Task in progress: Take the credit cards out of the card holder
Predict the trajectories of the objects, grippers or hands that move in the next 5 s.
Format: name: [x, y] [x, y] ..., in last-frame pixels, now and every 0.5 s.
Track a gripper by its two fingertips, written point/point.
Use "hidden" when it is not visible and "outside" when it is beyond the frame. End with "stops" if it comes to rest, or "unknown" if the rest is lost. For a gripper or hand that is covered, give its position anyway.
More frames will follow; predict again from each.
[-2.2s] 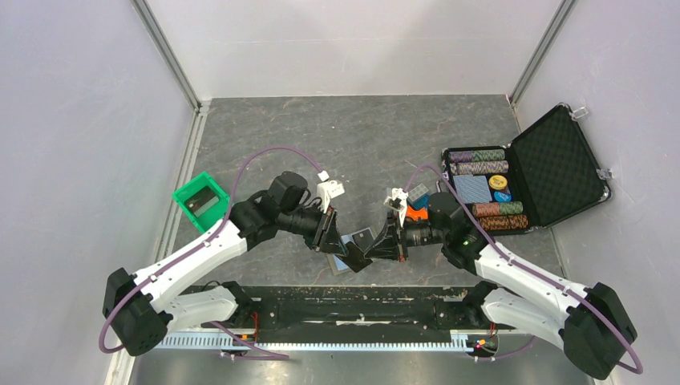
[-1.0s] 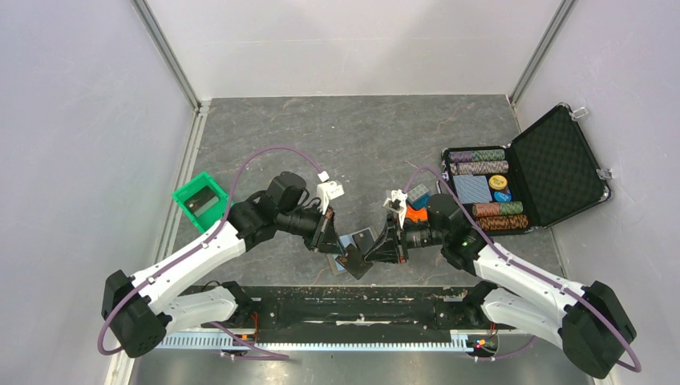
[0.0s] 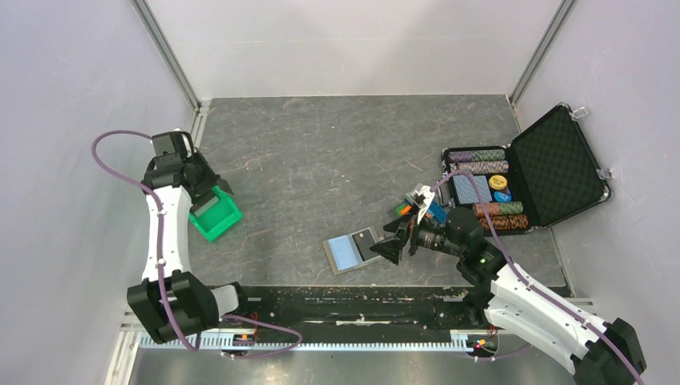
black credit card: [222, 186] [197, 198] [197, 198] [197, 198] [197, 198] [200, 199] [201, 199] [203, 200] [204, 201] [207, 203] [212, 214]
robot's left gripper: [217, 181]/[217, 181] [194, 187]/[194, 187] [190, 183]/[190, 183] [193, 184]/[193, 184] [193, 183]/[193, 183] [182, 179]/[186, 175] [195, 170]/[200, 165] [212, 200]/[212, 200] [210, 206]/[210, 206] [210, 208]/[210, 208] [206, 202]/[206, 202]
robot's right gripper: [370, 247]/[382, 228] [368, 244]/[379, 223] [368, 245]/[379, 224] [367, 242]/[379, 220] [366, 243]/[378, 221] [366, 242]/[378, 220] [366, 240]/[380, 223] [366, 239]/[380, 224] [365, 234]/[379, 219] stops

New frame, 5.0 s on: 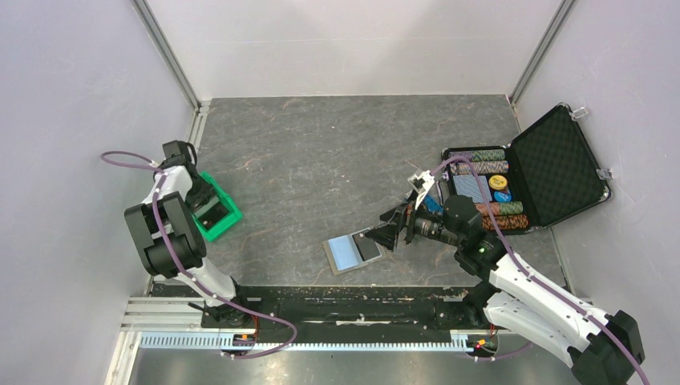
robot's left gripper: [206, 202]/[206, 202] [209, 184]/[209, 183] [293, 211]/[294, 210] [327, 243]/[329, 242] [343, 249]/[345, 249] [337, 250]/[339, 249] [346, 245]/[349, 244] [349, 249]/[352, 249] [351, 251]/[353, 250] [352, 253]/[352, 253] [346, 251]/[346, 251]
robot's right gripper: [365, 232]/[379, 217] [365, 230]/[379, 218] [371, 240]/[379, 236] [370, 243]/[377, 240] [367, 240]/[376, 237] [366, 250]/[372, 248] [368, 252]/[371, 251] stops

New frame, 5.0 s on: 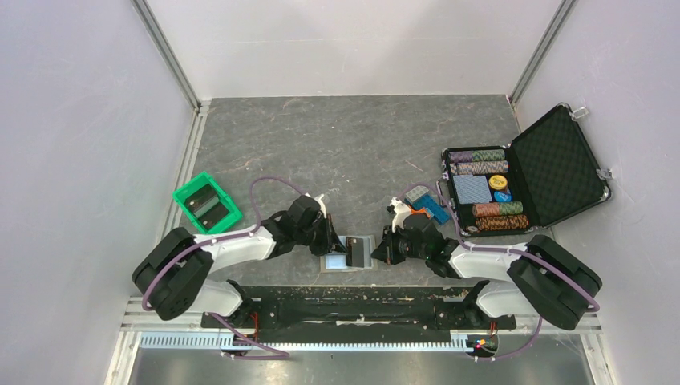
black credit card: [356, 252] [357, 252] [357, 252] [357, 252] [357, 253] [354, 251] [336, 239] [340, 229] [344, 224] [346, 239] [347, 255]
robot's left gripper: [346, 251]/[346, 251] [344, 250]/[344, 250] [344, 251]/[350, 250] [345, 251]/[351, 250] [348, 253]/[353, 251] [351, 253]/[351, 253] [332, 239]/[332, 239] [333, 227]/[333, 227] [336, 223]/[337, 223] [324, 227]/[333, 227] [331, 247]/[339, 249]
robot's right gripper: [373, 254]/[373, 254] [373, 255]/[373, 255] [367, 247]/[369, 246] [364, 253]/[367, 252] [363, 254]/[366, 253] [364, 255]/[367, 254] [365, 255]/[368, 254] [349, 245]/[359, 238] [347, 232]/[347, 232] [350, 253]/[350, 253] [354, 264]/[354, 264]

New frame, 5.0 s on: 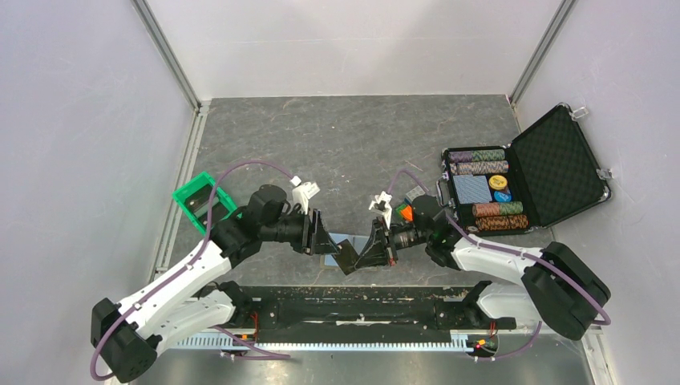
black credit card: [347, 256] [347, 258] [347, 259] [327, 245] [265, 192] [207, 185] [199, 195] stops
robot's left gripper: [332, 247]/[340, 250] [336, 248]/[340, 250] [340, 250]/[340, 250] [334, 237]/[334, 237] [258, 186]/[258, 186] [199, 177]/[199, 177] [189, 187]/[189, 187] [192, 183]/[192, 183] [194, 183]/[194, 183] [192, 188]/[194, 187] [187, 186]/[191, 182]
robot's right gripper: [355, 265]/[355, 265] [355, 268]/[355, 268] [355, 269]/[355, 269] [356, 264]/[359, 246] [359, 256]/[366, 237] [362, 259]/[370, 241] [363, 258]/[372, 241] [364, 255]/[374, 238] [366, 251]/[376, 236] stops

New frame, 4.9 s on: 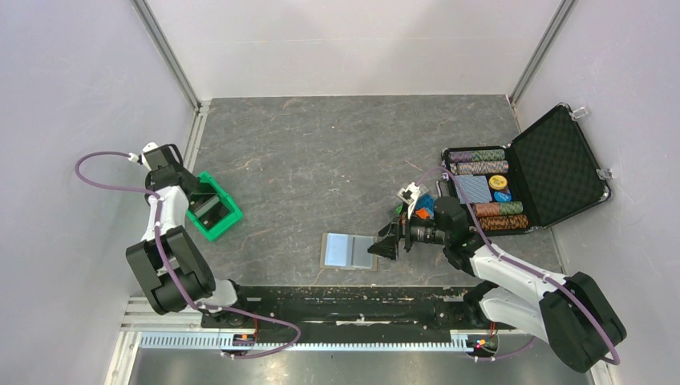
robot's left gripper: [188, 186]/[191, 183] [185, 182]/[191, 176] [209, 171]/[215, 164] [276, 186]/[280, 183] [311, 234]/[315, 231] [323, 245]/[327, 244] [328, 252]/[330, 251] [330, 254]/[332, 253] [330, 255]/[332, 254] [329, 256]/[331, 255] [323, 254]/[327, 253]
robot's right gripper: [368, 249]/[378, 234] [369, 250]/[380, 236] [372, 242]/[388, 234] [373, 238]/[389, 233] [357, 250]/[373, 244] [355, 256]/[373, 253] [353, 257]/[372, 255] [352, 256]/[369, 255] [351, 255]/[363, 254] [353, 257]/[356, 256] [359, 256]/[359, 255]

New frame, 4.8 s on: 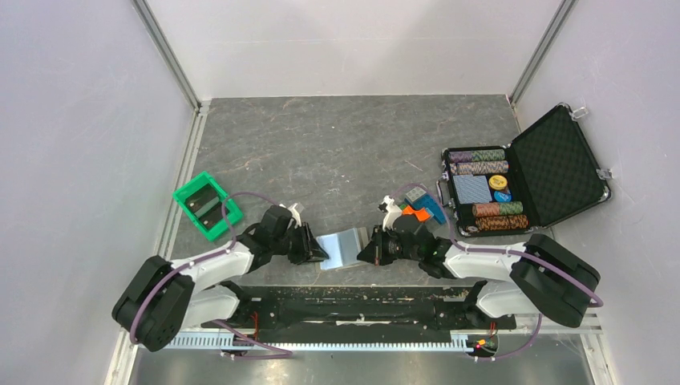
robot's right gripper: [358, 256]/[358, 256] [361, 257]/[365, 256] [355, 248]/[359, 247] [349, 245]/[351, 244] [350, 248]/[355, 246] [358, 249]/[368, 246] [359, 250]/[369, 247] [358, 249]/[367, 246] [359, 249]/[365, 247] [356, 249]/[362, 247] [353, 249]/[359, 248]

